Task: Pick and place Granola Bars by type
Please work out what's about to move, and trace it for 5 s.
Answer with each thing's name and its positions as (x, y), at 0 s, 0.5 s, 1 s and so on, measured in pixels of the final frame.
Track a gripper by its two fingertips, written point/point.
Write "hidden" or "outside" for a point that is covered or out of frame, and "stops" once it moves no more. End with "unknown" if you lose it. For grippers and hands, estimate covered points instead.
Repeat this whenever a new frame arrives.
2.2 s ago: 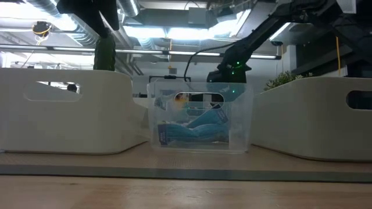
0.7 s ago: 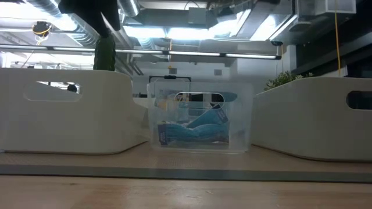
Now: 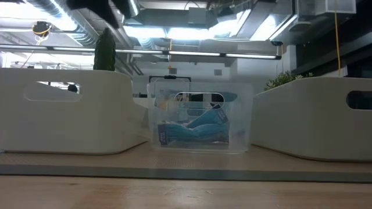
robot's left gripper: (118, 30)/(128, 22) outside outside outside outside outside outside outside (110, 34)/(111, 33) (103, 44)/(110, 33) (107, 33)/(113, 21)
robot's right gripper: outside outside outside outside outside outside outside outside (250, 0)/(251, 9) (249, 0)/(250, 9) (211, 24)/(219, 33)

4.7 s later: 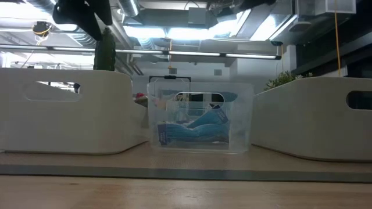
blue granola bar: (202, 121) (202, 121) (202, 121) (203, 121) (204, 116) (210, 82) (219, 42) hidden hidden hidden (331, 73)
robot's left gripper: (101, 42)/(109, 29) (108, 27)/(113, 14) (110, 19)/(115, 7) (113, 19)/(118, 8) (115, 19)/(120, 8) (116, 19)/(122, 8) (118, 19)/(124, 9) (120, 19)/(126, 10) (119, 19)/(127, 10) (121, 29)/(129, 22) (122, 31)/(130, 24)
robot's right gripper: outside/(241, 8) (210, 56)/(222, 63) (209, 110)/(230, 115) (208, 129)/(228, 133) (217, 132)/(219, 132) (205, 96)/(206, 96) (221, 20)/(222, 21) outside outside (313, 34)/(314, 36) (326, 70)/(327, 72)

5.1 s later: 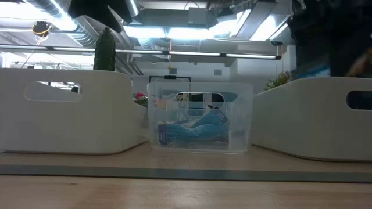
robot's left gripper: (122, 31)/(130, 24) (121, 32)/(129, 24) outside outside outside outside (99, 29)/(88, 16) (106, 62)/(102, 58) stops
robot's right gripper: (335, 81)/(336, 83) (321, 84)/(328, 90) (292, 23)/(298, 39) outside/(294, 2) outside outside outside/(299, 0) outside/(301, 1) (295, 31)/(296, 36) (284, 26)/(280, 34) (285, 54)/(279, 58)

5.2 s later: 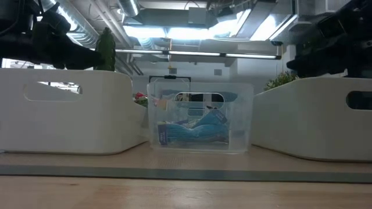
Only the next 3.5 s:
robot's right gripper: (297, 61)/(286, 65) (299, 47)/(288, 52) (301, 61)/(290, 67) (311, 38)/(299, 45) (315, 27)/(302, 35) stops

